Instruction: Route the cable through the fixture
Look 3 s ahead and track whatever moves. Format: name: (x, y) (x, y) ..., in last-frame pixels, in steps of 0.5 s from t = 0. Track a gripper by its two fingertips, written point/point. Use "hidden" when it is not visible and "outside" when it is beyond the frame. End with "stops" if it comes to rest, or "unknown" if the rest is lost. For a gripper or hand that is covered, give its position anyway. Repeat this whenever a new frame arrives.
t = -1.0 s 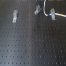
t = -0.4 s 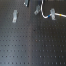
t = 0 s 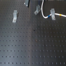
white cable with colored bands: (47, 17) (47, 17) (46, 17) (44, 17) (44, 17) (45, 15) (46, 14)
robot gripper: outside outside (39, 2)/(39, 1) (37, 2)/(38, 1) (37, 2)/(37, 1) (35, 1)/(35, 0) (33, 2)/(33, 1)

